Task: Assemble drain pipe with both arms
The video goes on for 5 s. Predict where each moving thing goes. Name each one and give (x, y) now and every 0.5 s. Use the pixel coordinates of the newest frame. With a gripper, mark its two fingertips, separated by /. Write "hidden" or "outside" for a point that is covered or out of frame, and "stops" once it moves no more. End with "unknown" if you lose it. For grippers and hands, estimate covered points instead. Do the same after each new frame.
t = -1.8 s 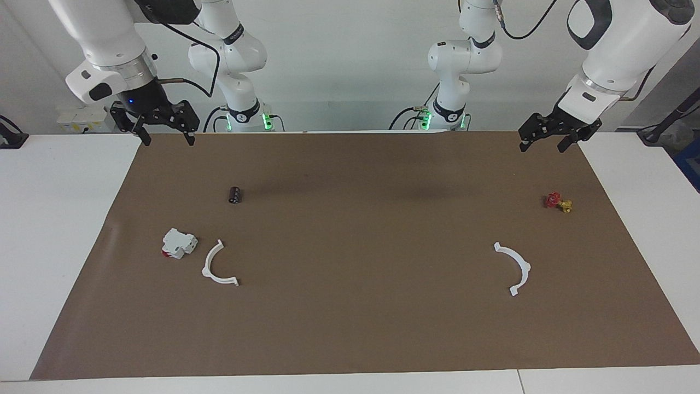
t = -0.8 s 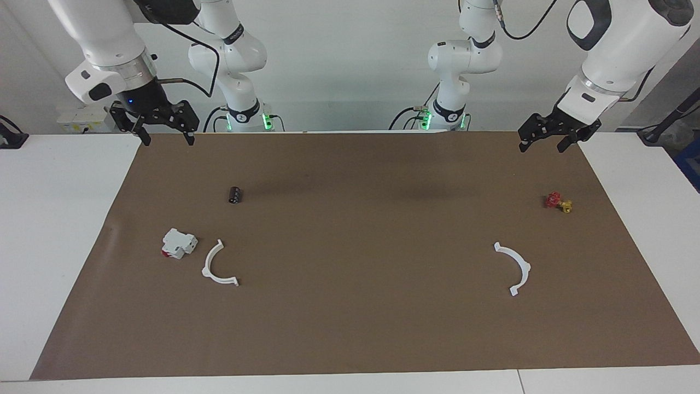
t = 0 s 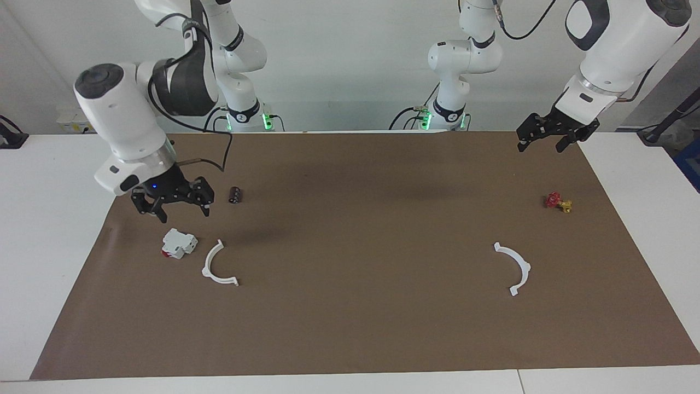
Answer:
white half-ring pipe clamp: (217, 266) (217, 266) (217, 266) (218, 265) (233, 257) (273, 240) (332, 223) (355, 223) stops
white half-ring pipe clamp: (516, 266) (516, 266) (516, 266) (516, 266) (516, 266) (516, 266) (516, 266) (514, 266) (512, 259) (487, 246) (450, 240)
robot's left gripper: (524, 148)/(559, 148) (523, 161)/(557, 161) (517, 208)/(548, 208) (514, 242)/(544, 241) (516, 259)/(544, 256) (516, 268)/(543, 265) (515, 269)/(538, 267) (520, 269)/(529, 268) (524, 264)/(531, 264) (498, 248)/(504, 248) (455, 245)/(461, 245)
robot's right gripper: (167, 221)/(206, 214) (185, 276)/(217, 257) (193, 283)/(221, 264) (205, 278)/(214, 272) (208, 272)/(215, 268) (261, 245)/(268, 243) (319, 226)/(326, 225) (345, 224)/(351, 223) (349, 227)/(356, 227) (344, 229)/(351, 228) (333, 228)/(359, 225)

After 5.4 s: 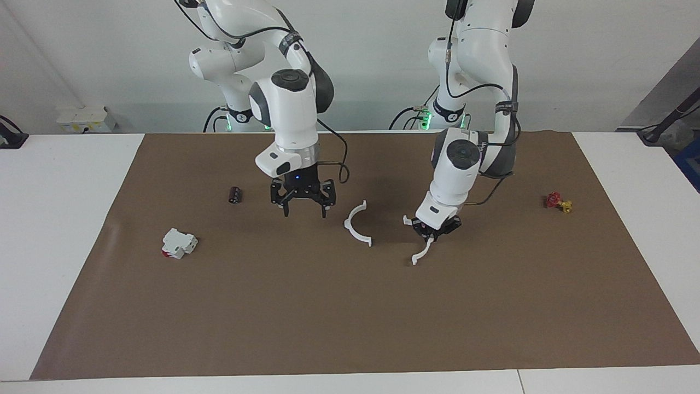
white half-ring pipe clamp: (421, 239) (400, 231) (391, 226) (387, 224) (384, 223) stops
robot's left gripper: (428, 241)/(434, 240) (401, 234)/(407, 234) (395, 227)/(401, 227) (392, 226)/(398, 225) (390, 226)/(396, 226) (386, 224)/(392, 224) (386, 224)/(392, 224) (386, 224)/(392, 224) (383, 225)/(396, 224) (376, 224)/(402, 223) (396, 215)/(426, 214)
robot's right gripper: (289, 215)/(323, 216) (205, 197)/(242, 203) (153, 161)/(191, 167) (146, 139)/(185, 143) stops

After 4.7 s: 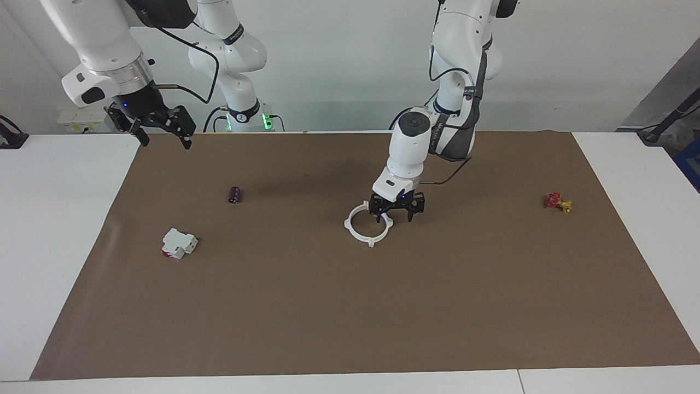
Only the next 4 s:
robot's left gripper: (379, 222)/(408, 221) (416, 210)/(447, 210) (483, 199)/(518, 201) (523, 167)/(561, 171) (524, 148)/(562, 153) (521, 148)/(559, 152) (522, 146)/(560, 150) (523, 140)/(561, 144) (519, 140)/(557, 143)

